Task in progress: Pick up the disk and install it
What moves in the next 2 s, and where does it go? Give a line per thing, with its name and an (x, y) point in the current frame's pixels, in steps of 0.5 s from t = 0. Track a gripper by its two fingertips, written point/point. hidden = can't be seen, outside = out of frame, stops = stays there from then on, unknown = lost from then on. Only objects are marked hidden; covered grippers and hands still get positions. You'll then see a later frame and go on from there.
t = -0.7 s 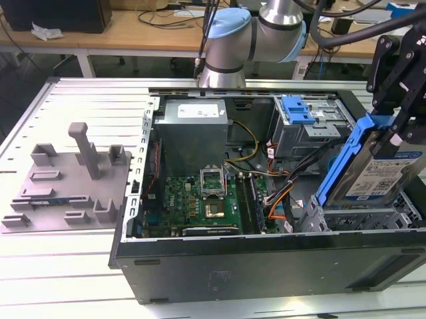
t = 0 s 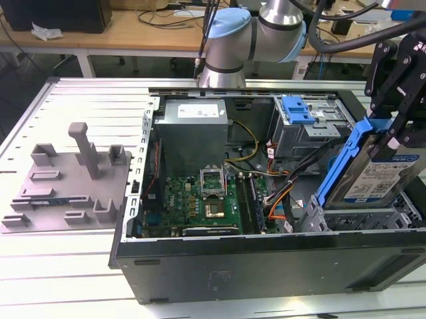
gripper: (368, 138)/(379, 154) (367, 139)/(378, 156) (366, 142)/(376, 158) (364, 144)/(375, 161) (363, 146)/(374, 162)

